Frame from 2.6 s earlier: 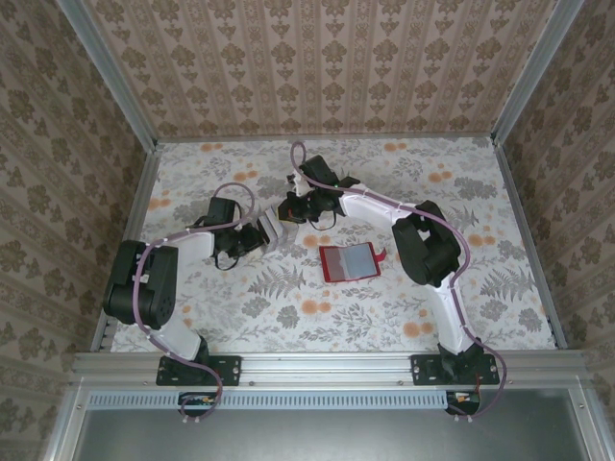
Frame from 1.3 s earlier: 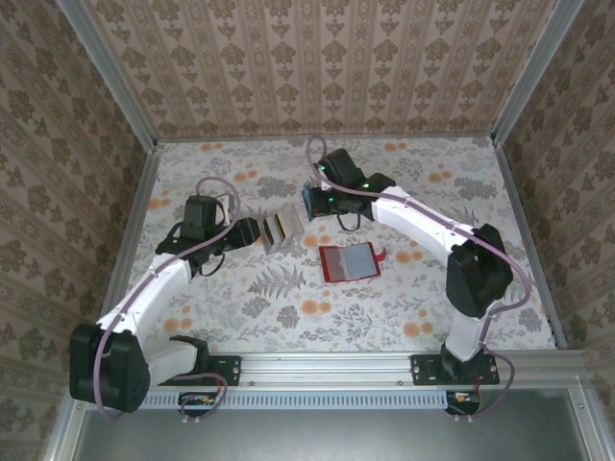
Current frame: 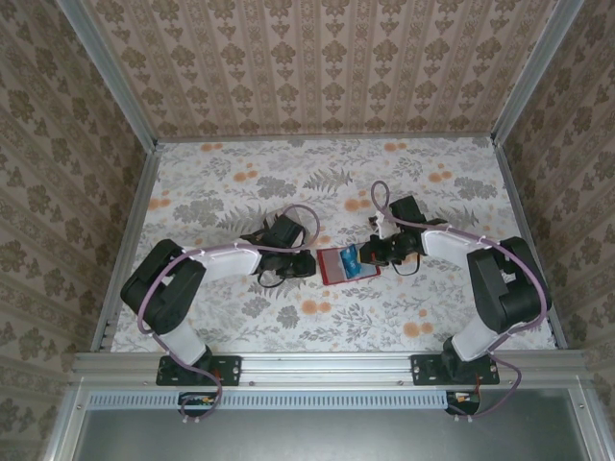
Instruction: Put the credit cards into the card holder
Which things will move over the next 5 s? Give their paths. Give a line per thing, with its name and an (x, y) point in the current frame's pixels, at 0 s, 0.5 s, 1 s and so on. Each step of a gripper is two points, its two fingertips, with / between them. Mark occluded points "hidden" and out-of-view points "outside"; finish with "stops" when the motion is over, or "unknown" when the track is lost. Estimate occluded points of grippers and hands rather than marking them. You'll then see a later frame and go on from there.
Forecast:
red card holder wallet: (348, 263) (347, 264) (345, 264) (345, 265) (344, 265) (344, 266) (342, 268) stops
blue credit card: (351, 261) (349, 261) (348, 261) (346, 262) (343, 262) (341, 263) (334, 265) (327, 269) stops
robot's left gripper: (309, 271)/(313, 270) (322, 264)/(323, 264) (320, 266)/(320, 266) (320, 266)/(320, 266) (320, 266)/(320, 266) (319, 266)/(320, 266) (318, 267)/(318, 267) (308, 268)/(308, 268) (302, 277)/(302, 277) (308, 276)/(308, 276) (307, 275)/(307, 275)
robot's right gripper: (359, 260)/(359, 260) (363, 258)/(364, 258) (358, 261)/(358, 261) (356, 260)/(356, 260) (355, 265)/(355, 265) (351, 263)/(351, 263) (344, 266)/(344, 266) (338, 268)/(338, 268) (336, 272)/(336, 272) (334, 269)/(334, 269) (333, 268)/(335, 268)

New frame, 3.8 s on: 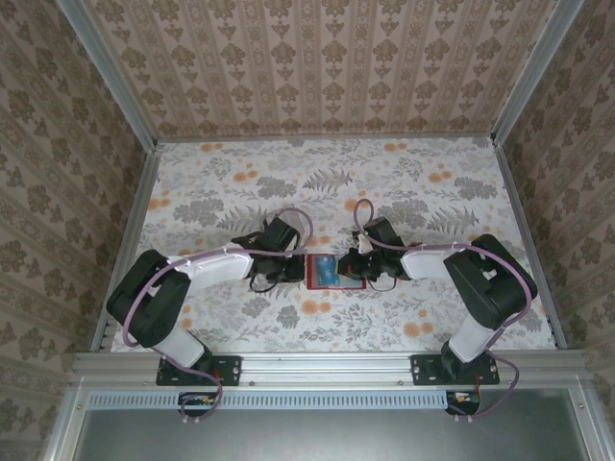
robot's right gripper: (336, 271)/(337, 271) (335, 271)/(335, 271) (332, 268)/(333, 269) (340, 264)/(350, 265) (348, 267)/(362, 268) (350, 272)/(360, 272) (350, 272)/(354, 273) (342, 269)/(349, 270) (332, 265)/(340, 267) (328, 266)/(333, 268) (322, 269)/(329, 272)

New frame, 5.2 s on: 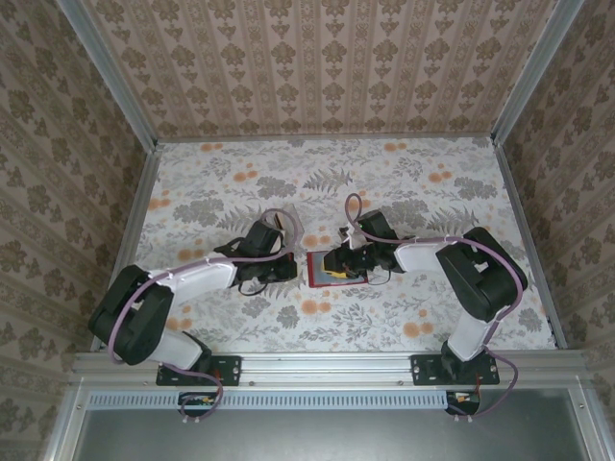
clear plastic card stand: (282, 229) (282, 229) (282, 229) (281, 229) (277, 231) (272, 236) stops
gold credit card with black stripe: (280, 227) (280, 227) (280, 227) (278, 227) (275, 229) (269, 233) stops
robot's left gripper: (294, 272)/(294, 272) (264, 246)/(275, 243) (232, 245)/(250, 234) (223, 266)/(245, 253) (225, 270)/(246, 258) (227, 264)/(246, 253) stops
robot's right gripper: (321, 268)/(328, 271) (312, 247)/(322, 248) (285, 230)/(297, 230) (274, 221)/(289, 220) (268, 228)/(284, 226) (267, 236)/(276, 236) (265, 239)/(272, 239) (268, 239)/(272, 239) (267, 238)/(273, 238) (269, 237)/(272, 237) (273, 234)/(274, 234)

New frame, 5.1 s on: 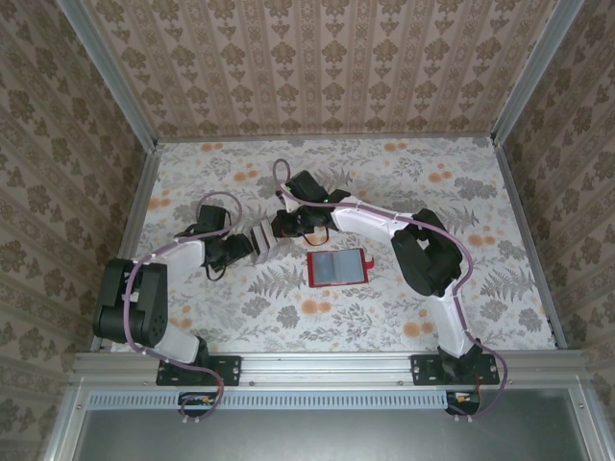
clear plastic card stand: (270, 238) (270, 238) (271, 237) (271, 237) (273, 236) (279, 235) (286, 234) (288, 234) (290, 233) (295, 235) (305, 236)
gold credit card with black stripe: (266, 234) (267, 234) (267, 234) (267, 234) (269, 233) (277, 232) (287, 230) (290, 230) (293, 230) (299, 231) (306, 232)
robot's left gripper: (229, 261)/(247, 251) (230, 260)/(248, 250) (231, 260)/(248, 250) (234, 256)/(247, 249) (239, 251)/(249, 245) (254, 238)/(261, 234) (263, 232)/(269, 229) (265, 232)/(271, 229) (266, 232)/(272, 229) (271, 234)/(277, 231) (285, 238)/(289, 236)
robot's right gripper: (273, 233)/(275, 233) (274, 232)/(275, 231) (275, 233)/(283, 232) (267, 229)/(279, 228) (264, 231)/(277, 230) (269, 230)/(286, 232) (284, 227)/(292, 230) (290, 228)/(292, 229) (293, 228)/(293, 228) (298, 225)/(301, 226) (298, 226)/(313, 230)

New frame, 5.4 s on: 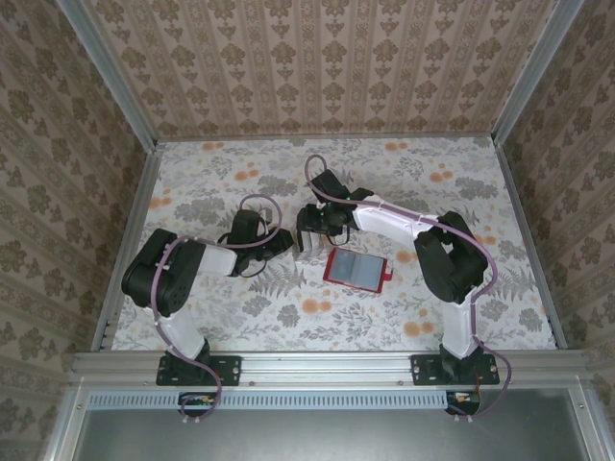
gold credit card with black stripe: (311, 233) (314, 233) (314, 231) (329, 232) (346, 237) (368, 259) (365, 267) (367, 266) (365, 267) (362, 265) (357, 259)
robot's left gripper: (290, 242)/(293, 240) (289, 244)/(293, 242) (289, 245)/(292, 243) (287, 249)/(291, 246) (287, 252)/(296, 251) (307, 274)/(319, 277) (320, 273)/(333, 276) (321, 272)/(334, 274) (321, 271)/(331, 273) (324, 272)/(327, 272) (323, 271)/(325, 272)
robot's right gripper: (301, 226)/(316, 228) (305, 223)/(315, 225) (311, 223)/(312, 224) (320, 225)/(321, 225) (353, 231)/(354, 232) (370, 255)/(370, 255) (368, 263)/(368, 263) (371, 263)/(371, 263) (367, 265)/(367, 265) (365, 262)/(365, 262) (362, 256)/(362, 256)

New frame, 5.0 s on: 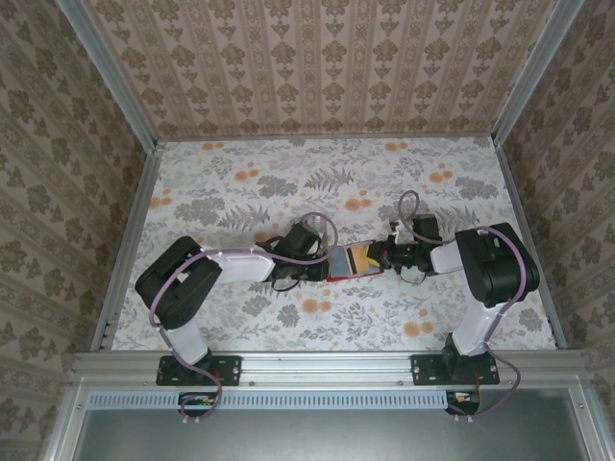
gold credit card with black stripe: (357, 259) (354, 255) (349, 253) (348, 253) (350, 255) (348, 255) (346, 255) (344, 255) stops
robot's left gripper: (323, 271)/(325, 271) (319, 268)/(320, 268) (315, 264)/(316, 264) (314, 263)/(315, 263) (315, 263)/(316, 263) (316, 263)/(317, 263) (319, 262)/(320, 262) (323, 261)/(323, 261) (322, 261)/(322, 261) (316, 266)/(317, 266) (317, 269)/(318, 269)
robot's right gripper: (362, 255)/(362, 256) (359, 251)/(359, 252) (350, 249)/(351, 250) (347, 248)/(348, 250) (352, 248)/(358, 252) (356, 256)/(356, 256) (354, 254)/(355, 254) (347, 254)/(347, 254) (348, 249)/(357, 251) (362, 258)/(378, 260) (363, 259)/(372, 261)

